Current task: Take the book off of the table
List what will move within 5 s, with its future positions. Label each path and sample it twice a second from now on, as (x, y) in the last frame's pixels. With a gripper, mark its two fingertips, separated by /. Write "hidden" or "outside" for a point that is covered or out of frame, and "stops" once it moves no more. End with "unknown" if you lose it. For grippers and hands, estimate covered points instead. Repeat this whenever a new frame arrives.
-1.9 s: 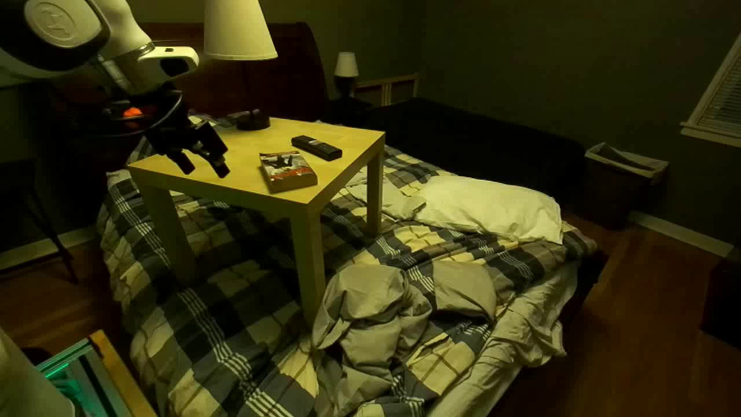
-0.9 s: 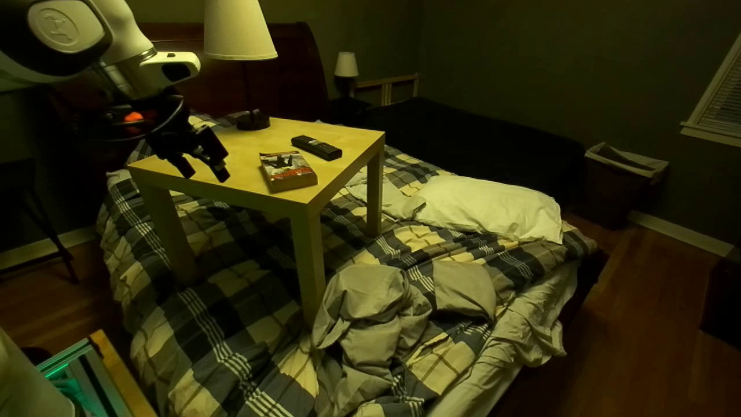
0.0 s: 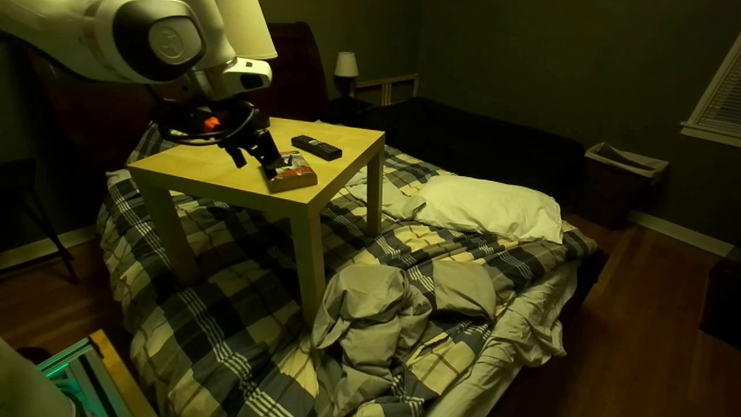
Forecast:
paperback book with red and white cover: (287, 171) (287, 171) (287, 171) (291, 172) (295, 172) (298, 173) (299, 173) (299, 173) (300, 173) stops
gripper: (272, 177)/(243, 167) (297, 178)/(274, 164) (311, 183)/(292, 168) (321, 182)/(303, 169) (328, 185)/(310, 171) (329, 189)/(312, 174) (330, 194)/(312, 175) (327, 197)/(310, 172) (330, 194)/(314, 167) (335, 201)/(320, 172) (342, 204)/(326, 176)

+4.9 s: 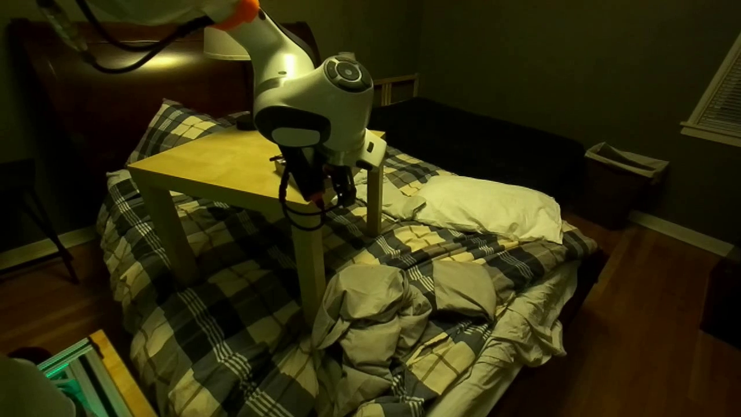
paperback book with red and white cover: (304, 175) (309, 175) hidden hidden hidden hidden hidden hidden hidden hidden (376, 131)
gripper: (340, 204)/(325, 175) (343, 202)/(330, 177) (340, 203)/(326, 178) (340, 205)/(325, 175) (332, 193)/(319, 161) (332, 201)/(319, 169) (337, 199)/(326, 166) (333, 186)/(328, 170) (334, 175)/(330, 163) (324, 145)/(318, 132) (369, 119)/(364, 105)

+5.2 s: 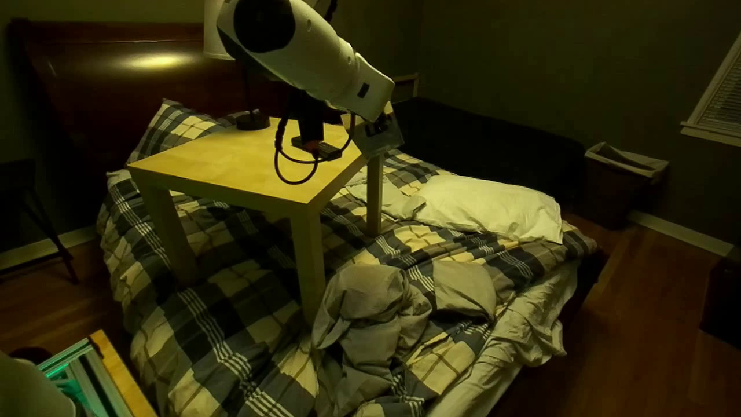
paperback book with red and white cover: (376, 131) (382, 134) (408, 149) (433, 163) hidden hidden hidden hidden (457, 279) stops
gripper: (386, 122)/(383, 108) (392, 125)/(390, 110) (406, 136)/(406, 121) (443, 182)/(446, 169) (466, 216)/(470, 205) (486, 224)/(490, 214) (480, 252)/(483, 243) (470, 261)/(473, 247) (480, 263)/(483, 235) (473, 218)/(472, 188) (461, 189)/(454, 161)

